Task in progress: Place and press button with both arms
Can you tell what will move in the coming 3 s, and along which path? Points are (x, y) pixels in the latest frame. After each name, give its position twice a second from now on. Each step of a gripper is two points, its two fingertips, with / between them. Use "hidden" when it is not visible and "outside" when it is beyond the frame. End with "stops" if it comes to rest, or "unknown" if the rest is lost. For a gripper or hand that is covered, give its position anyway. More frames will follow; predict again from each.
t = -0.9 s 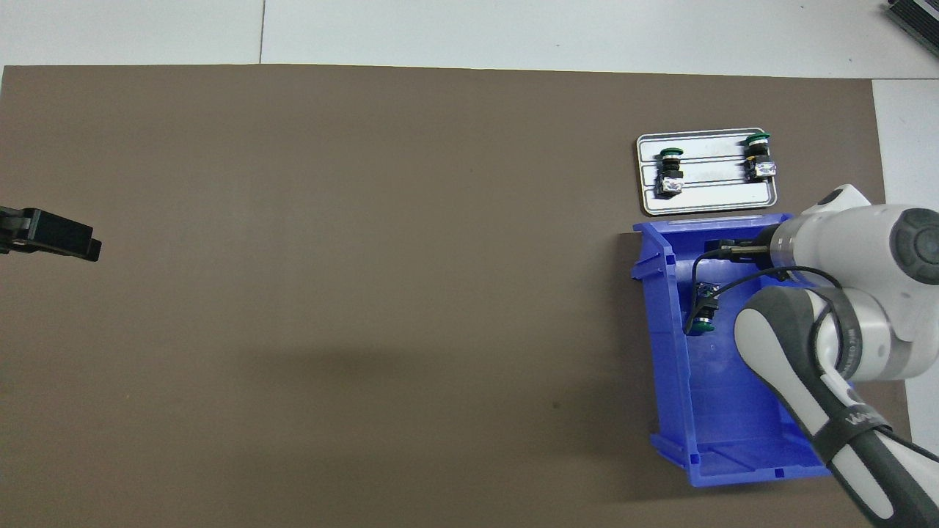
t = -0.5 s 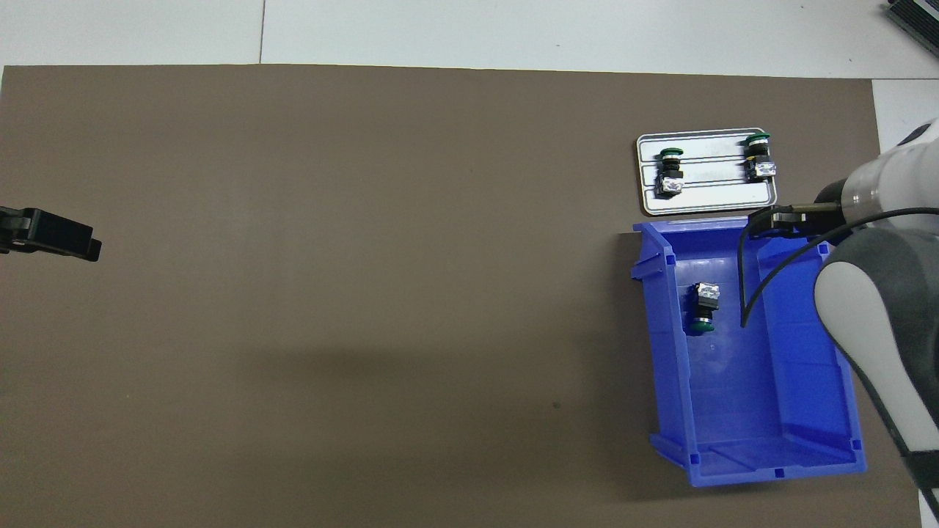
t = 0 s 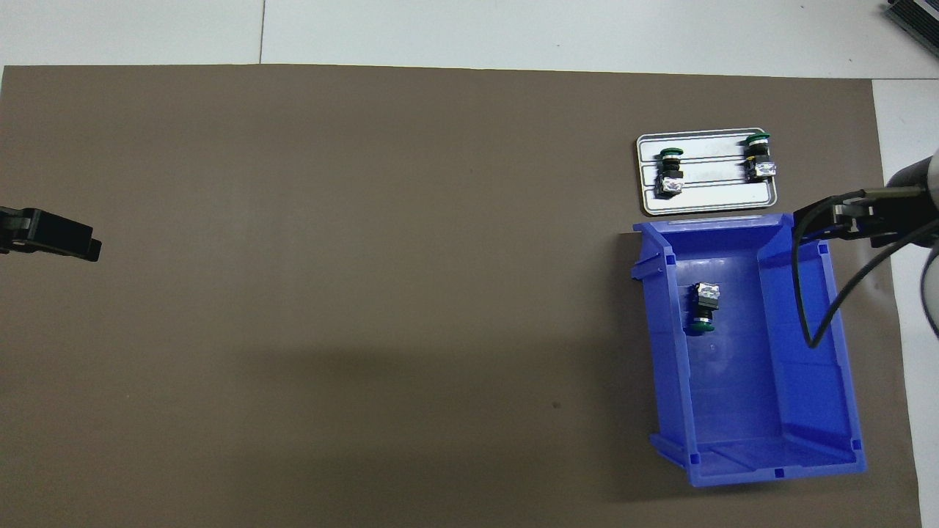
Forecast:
robot's right gripper: (875, 238)/(801, 236) (927, 240)/(839, 240) (927, 247)/(843, 248) (892, 256)/(811, 261) (899, 262)/(816, 263) (899, 260)/(817, 263) (897, 231)/(815, 235)

